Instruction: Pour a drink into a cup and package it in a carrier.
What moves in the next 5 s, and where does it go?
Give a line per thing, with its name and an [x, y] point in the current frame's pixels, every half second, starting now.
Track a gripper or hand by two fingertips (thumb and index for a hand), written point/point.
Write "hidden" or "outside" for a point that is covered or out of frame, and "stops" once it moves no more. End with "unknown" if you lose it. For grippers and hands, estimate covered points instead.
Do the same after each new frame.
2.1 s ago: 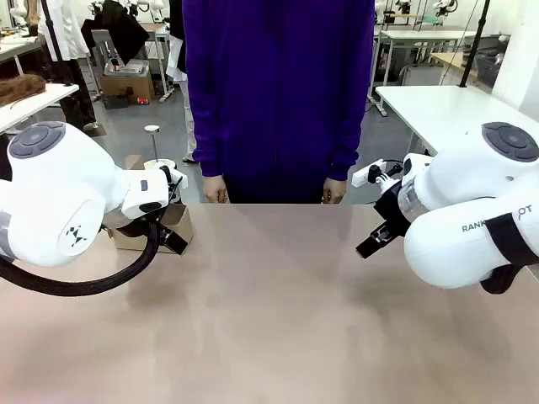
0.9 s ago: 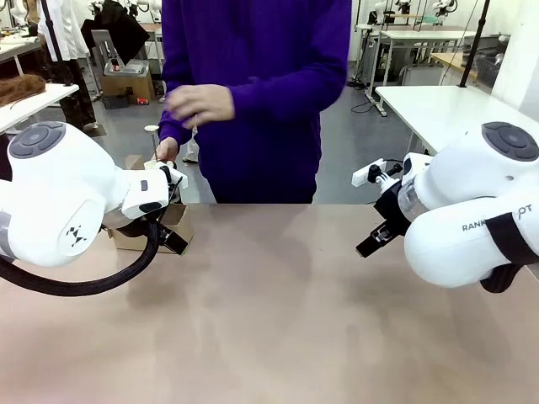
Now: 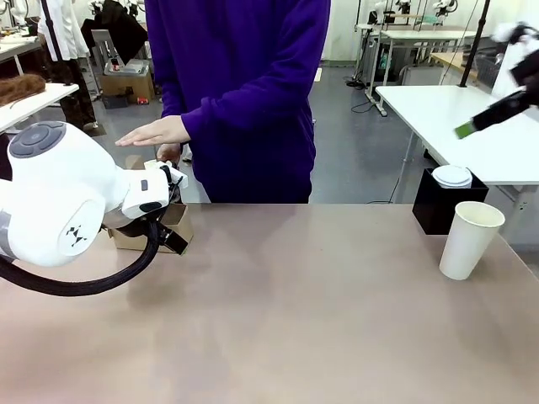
glass French press: [164, 186] [164, 186] [164, 186] [164, 186] [162, 170] [156, 129] [150, 88] [164, 90] [186, 95] [212, 95] [218, 97]
tall white paper cup: [469, 240] [469, 240] [469, 240] [469, 240] [469, 240] [469, 240] [469, 240] [469, 240] [469, 239] [466, 234] [463, 216]
hand on the right: [135, 144]/[115, 144] [136, 156]/[118, 157] [144, 165]/[125, 165] [148, 166]/[132, 166] [146, 147]/[128, 146] [141, 97]/[121, 94] [137, 48]/[114, 43] [154, 49]/[131, 42] [181, 56]/[163, 47] [204, 57]/[194, 47] [216, 58]/[207, 48]
robot's right gripper: [483, 124]/[460, 134] outside outside [529, 208]/[535, 225] [521, 212]/[524, 229] [506, 228]/[508, 247] [489, 228]/[489, 248] [473, 229]/[472, 247] [455, 232]/[454, 249] [450, 232]/[449, 246] [450, 232]/[449, 246]

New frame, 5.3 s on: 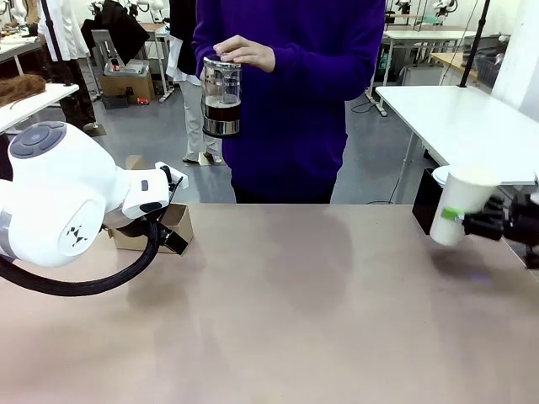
glass French press: [221, 98] [229, 98] [251, 108] [276, 119] [284, 125] [291, 131] [298, 135] [302, 132] [305, 130] [302, 134] [297, 143]
tall white paper cup: [461, 205] [388, 164] [339, 176] [329, 183] stops
hand on the left: [211, 70]/[209, 82] [215, 67]/[214, 84] [238, 72]/[234, 91] [267, 88]/[261, 104] [282, 94]/[276, 108] [296, 101]/[291, 112] [310, 105]/[305, 114] [318, 101]/[313, 111] [324, 98]/[319, 110] [316, 101]/[312, 112] [286, 112]/[282, 125]
hand on the right: [222, 58]/[215, 49] [233, 60]/[225, 51] [260, 66]/[253, 61] [280, 69]/[286, 78] [292, 83]/[303, 96] [303, 97]/[321, 114] [314, 109]/[336, 128] [319, 108]/[341, 130] [323, 106]/[344, 131] [318, 107]/[342, 128] [292, 104]/[310, 104]
robot's right gripper: [446, 199]/[442, 212] [381, 162]/[372, 173] [333, 172]/[323, 181] [323, 180]/[313, 188] stops

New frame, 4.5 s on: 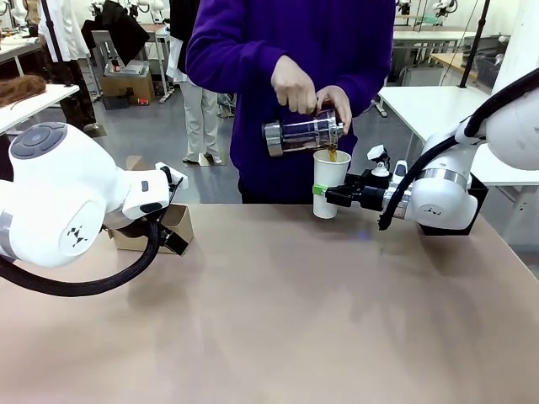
glass French press: [302, 134] [297, 143] [221, 156] [163, 184] stops
white plastic lid: hidden hidden hidden hidden hidden hidden hidden hidden hidden [336, 145] [333, 157]
hand on the left: [316, 101]/[312, 112] [286, 112]/[282, 125] [208, 125]/[205, 139] [170, 157]/[173, 166] [175, 175]/[177, 185] [198, 187]/[198, 197] [233, 195]/[230, 203] [265, 194]/[261, 206] [294, 178]/[293, 204] [313, 168]/[312, 202] [315, 167]/[314, 201]
hand on the right: [318, 107]/[342, 128] [292, 104]/[310, 104] [221, 119]/[215, 118] [157, 158]/[144, 156] [237, 161]/[233, 168] [322, 165]/[323, 176] [410, 172]/[413, 181] [437, 167]/[443, 178] [371, 146]/[383, 161] [329, 144]/[345, 159] [321, 156]/[334, 169]

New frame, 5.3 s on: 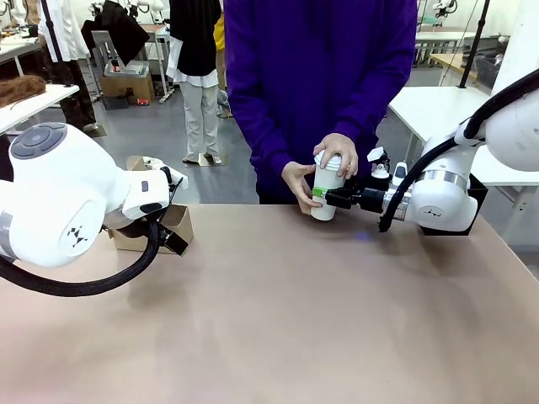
glass French press: [163, 184] [163, 184] [163, 184] [163, 184] [168, 182] [195, 171] [254, 156] [310, 130] [355, 103] [391, 84] [422, 80]
hand on the left: [316, 167]/[314, 200] [310, 167]/[313, 196] [228, 199]/[224, 206] [191, 178]/[191, 185] [167, 157]/[171, 164] [199, 139]/[205, 147] [242, 130]/[239, 143] [298, 115]/[295, 125] [347, 95]/[344, 104] [387, 78]/[385, 86] [420, 75]/[418, 83]
hand on the right: [315, 153]/[323, 167] [319, 142]/[331, 157] [358, 174]/[362, 179] [354, 179]/[358, 184] [354, 183]/[358, 189] [367, 183]/[371, 190] [349, 173]/[354, 179] outside outside outside outside

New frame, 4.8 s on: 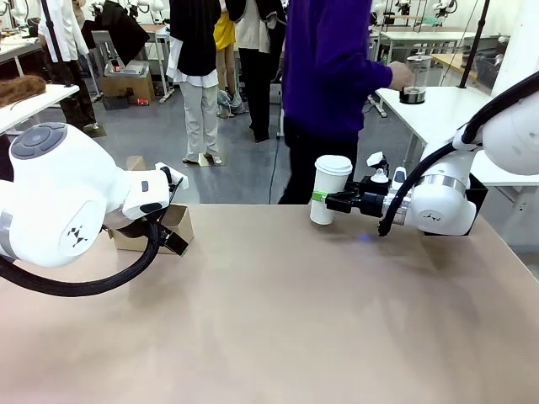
glass French press: [414, 79] [434, 82] hidden hidden hidden hidden hidden hidden hidden hidden hidden
tall white paper cup: [328, 190] [328, 190] [325, 184] [320, 174] [315, 164] [342, 128] [366, 104] [372, 100] stops
white plastic lid: [334, 165] [334, 165] [330, 158] [324, 145] [318, 133] [347, 89] [373, 61] [379, 56] stops
hand on the left: [412, 75]/[410, 83] [431, 75]/[429, 83] outside outside outside outside outside outside [271, 124]/[267, 126] [251, 125]/[248, 127] [253, 127]/[250, 129]
hand on the right: outside outside outside outside outside outside [334, 122]/[340, 127] [336, 123]/[341, 127] [339, 124]/[342, 128] [325, 125]/[328, 127] [323, 132]/[325, 135]
robot's left gripper: [183, 251]/[156, 233] [183, 251]/[156, 233] [183, 251]/[156, 233] [183, 251]/[156, 233] [183, 251]/[156, 233] [184, 251]/[156, 233] [184, 251]/[156, 233] [184, 251]/[156, 233] [184, 251]/[156, 233] [183, 247]/[154, 229] [152, 185]/[115, 174]
robot's right gripper: [323, 187]/[313, 195] [323, 187]/[313, 195] [323, 188]/[314, 196] [322, 184]/[313, 192] [305, 158]/[301, 170] [322, 130]/[318, 142] [361, 95]/[353, 105] [357, 100]/[349, 109] stops

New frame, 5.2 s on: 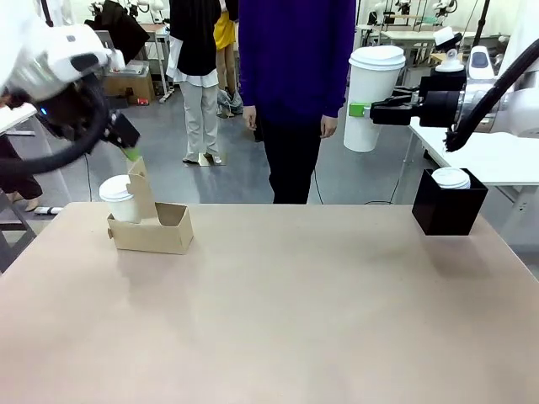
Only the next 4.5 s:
brown cardboard cup carrier: [150, 216] [150, 216] [150, 216] [150, 216] [150, 216] [150, 216] [151, 215] [161, 212] [192, 218] [246, 266]
white lidded paper cup: [125, 208] [125, 208] [125, 208] [125, 208] [125, 208] [125, 208] [125, 208] [134, 205] [164, 209] [220, 256]
hand on the left: [254, 128]/[251, 130] [250, 134]/[246, 136] [242, 145]/[238, 148] [228, 156]/[224, 158] [238, 166]/[234, 169] [250, 179]/[245, 182] [250, 193]/[246, 196] [241, 202]/[236, 207] [234, 203]/[228, 208] outside
hand on the right: [323, 135]/[323, 138] [325, 143]/[326, 146] [321, 147]/[322, 150] [316, 150]/[317, 153] [330, 162]/[330, 166] [342, 173]/[341, 177] [345, 180]/[345, 184] [341, 186]/[340, 191] [346, 193]/[346, 197] [353, 202]/[358, 206]
robot's left gripper: [132, 154]/[91, 146] [141, 152]/[101, 151] [151, 152]/[112, 152] [154, 167]/[125, 167] [145, 170]/[137, 170] [143, 172]/[138, 172] [141, 172]/[141, 172] [142, 167]/[141, 167] [180, 159]/[179, 159] [245, 211]/[244, 211]

